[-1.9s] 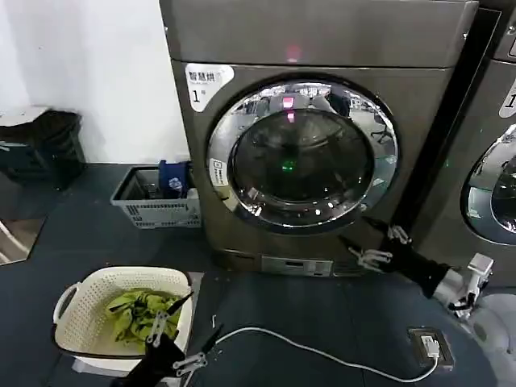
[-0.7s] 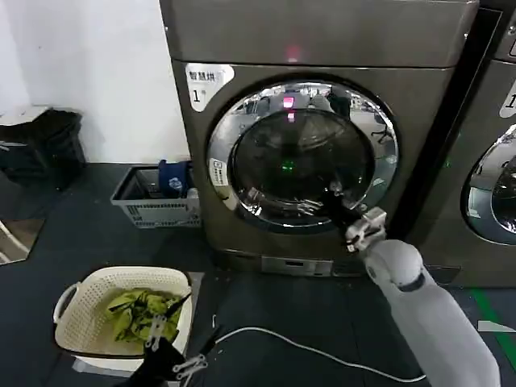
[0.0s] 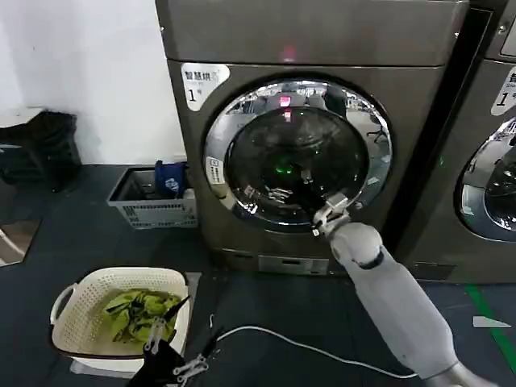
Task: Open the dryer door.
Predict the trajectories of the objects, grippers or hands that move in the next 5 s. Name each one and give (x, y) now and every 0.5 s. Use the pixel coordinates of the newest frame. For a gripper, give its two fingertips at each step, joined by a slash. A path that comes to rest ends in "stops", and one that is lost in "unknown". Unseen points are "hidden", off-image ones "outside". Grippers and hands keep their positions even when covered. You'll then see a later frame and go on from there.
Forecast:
round chrome and glass dryer door: (298, 153) (302, 154) (303, 154) (303, 154) (304, 154) (303, 155) (301, 162) (301, 171) (308, 187) (322, 206) (339, 220)
left gripper: (190, 296)/(223, 327) (190, 296)/(221, 329) (189, 296)/(220, 327) (187, 296)/(219, 327) (186, 297)/(218, 328) (184, 297)/(216, 328) (176, 292)/(208, 322) (162, 285)/(196, 310) (124, 259)/(161, 274) (145, 235)/(178, 251) (196, 224)/(225, 252)
right gripper: (254, 185)/(292, 163) (243, 187)/(277, 166) (234, 189)/(265, 168) (224, 187)/(251, 168) (217, 187)/(240, 168) (213, 194)/(232, 173) (217, 217)/(227, 186) (225, 243)/(226, 203) (252, 277)/(242, 230) (283, 310)/(278, 250) (342, 317)/(347, 262)

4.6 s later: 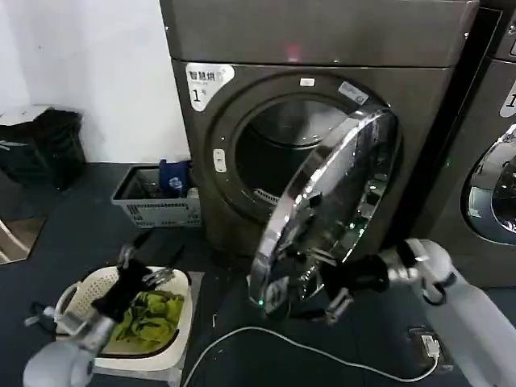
round chrome and glass dryer door: (326, 210) (342, 223) (364, 233) (389, 244) (445, 245) (471, 238) (483, 235) stops
left gripper: (152, 230)/(184, 247) (207, 222)/(236, 253) (266, 217)/(293, 257) (327, 214)/(355, 260) (372, 220)/(392, 258) (389, 215)/(405, 251) (381, 210)/(396, 246) (391, 221)/(407, 260) (398, 235)/(411, 279) (341, 253)/(345, 293) (249, 279)/(239, 307)
right gripper: (289, 316)/(286, 254) (356, 317)/(363, 264) outside outside outside outside outside outside outside outside outside

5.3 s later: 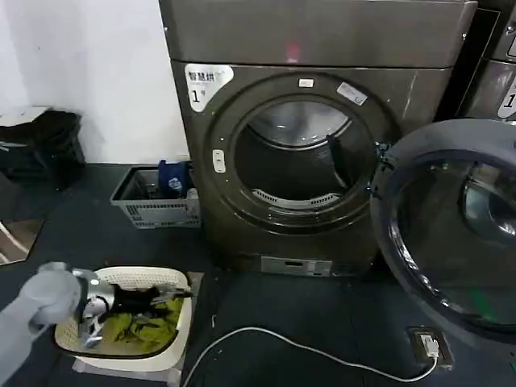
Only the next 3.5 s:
left gripper: (193, 294)/(176, 314) (155, 290)/(142, 303) (140, 280)/(129, 292) (133, 282)/(123, 294) (129, 282)/(119, 294) stops

